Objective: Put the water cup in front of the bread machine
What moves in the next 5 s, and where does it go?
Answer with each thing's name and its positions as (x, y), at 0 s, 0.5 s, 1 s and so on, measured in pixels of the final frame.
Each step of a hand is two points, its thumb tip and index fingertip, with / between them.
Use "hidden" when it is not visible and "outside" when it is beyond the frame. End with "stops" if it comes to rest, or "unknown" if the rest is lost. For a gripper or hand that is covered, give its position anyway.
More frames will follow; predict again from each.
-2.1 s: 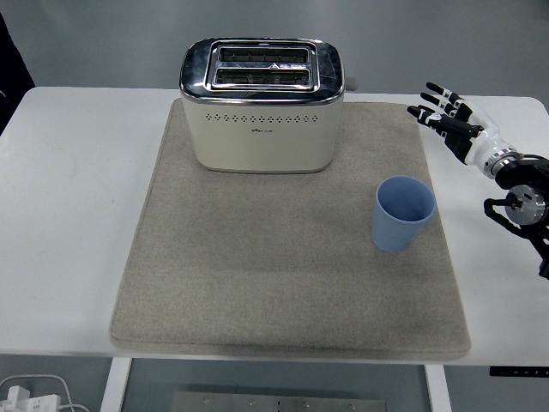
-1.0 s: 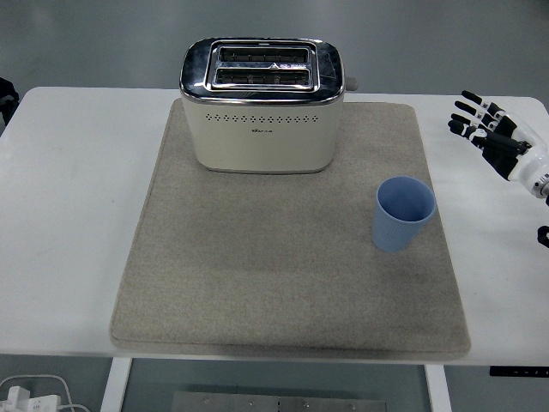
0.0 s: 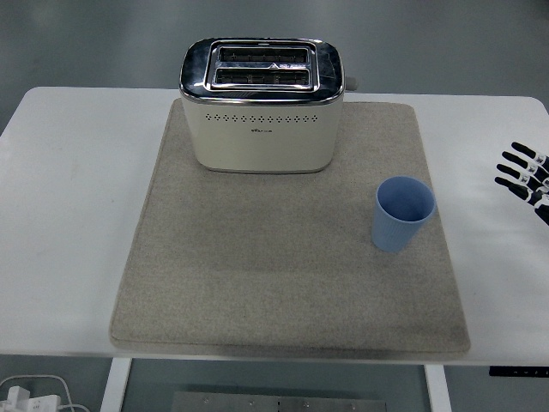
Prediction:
blue plastic cup: (401, 213) (401, 213) (401, 213) (401, 213) (401, 213) (397, 215) (388, 218) (380, 220) (371, 222) (361, 218) (341, 198)
black and white robot hand: (510, 187)/(513, 144) (476, 237)/(472, 191) (446, 234)/(444, 182) (429, 233)/(429, 180) (415, 234)/(418, 179) (395, 237)/(403, 181) (377, 237)/(386, 181) (364, 234)/(367, 176) (353, 236)/(356, 179) (342, 231)/(344, 177) (322, 212)/(324, 158)

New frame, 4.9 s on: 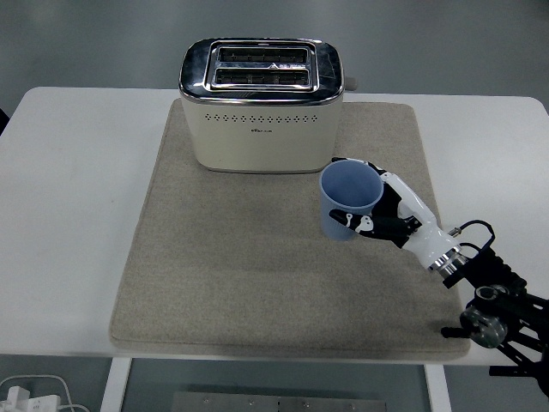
blue plastic cup: (349, 199) (300, 190) (269, 187) (258, 184) (257, 184) (259, 188) (264, 189) (276, 187) (287, 185) stops
black and white robot hand: (330, 213)/(332, 159) (280, 205)/(282, 151) (250, 201)/(252, 149) (238, 195)/(242, 146) (236, 195)/(240, 146) (239, 199)/(246, 146) (245, 200)/(255, 143) (267, 202)/(276, 146) (300, 205)/(307, 151) (332, 199)/(341, 147) (379, 170)/(391, 123)

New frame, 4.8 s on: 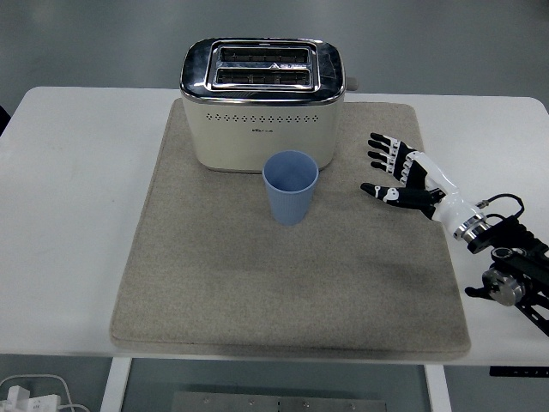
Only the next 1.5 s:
black and white robot hand: (361, 185)/(371, 135) (413, 142)/(430, 99) (390, 109)/(408, 80) (375, 72)/(398, 46)

